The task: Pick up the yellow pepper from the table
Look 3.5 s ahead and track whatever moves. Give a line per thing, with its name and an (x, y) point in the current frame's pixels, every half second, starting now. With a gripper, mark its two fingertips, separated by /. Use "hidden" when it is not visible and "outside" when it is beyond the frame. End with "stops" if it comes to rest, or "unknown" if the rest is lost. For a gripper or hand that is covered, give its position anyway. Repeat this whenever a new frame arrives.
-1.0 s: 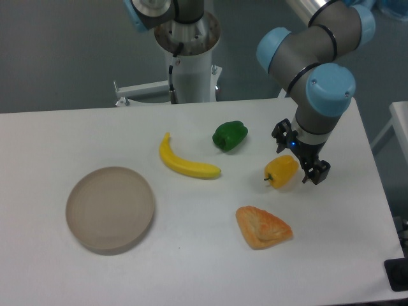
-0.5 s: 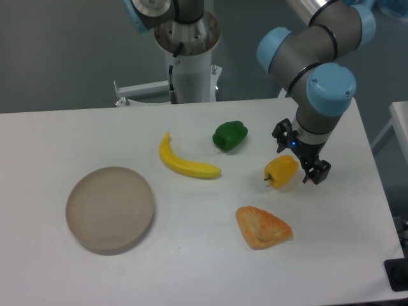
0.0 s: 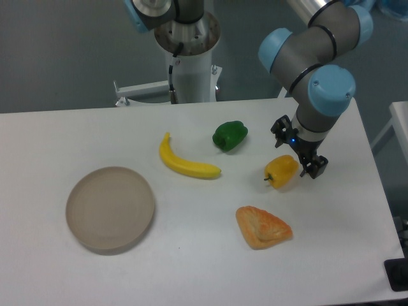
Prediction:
yellow pepper: (281, 171) (281, 171) (281, 171) (281, 171) (281, 171) (281, 171) (282, 172) (289, 174)
gripper: (303, 175)/(280, 148) (297, 175)/(276, 149) (290, 179)/(271, 153) (283, 185)/(265, 159) (280, 187)/(263, 161) (286, 186)/(269, 160) (285, 184)/(270, 162) (288, 182)/(281, 172)

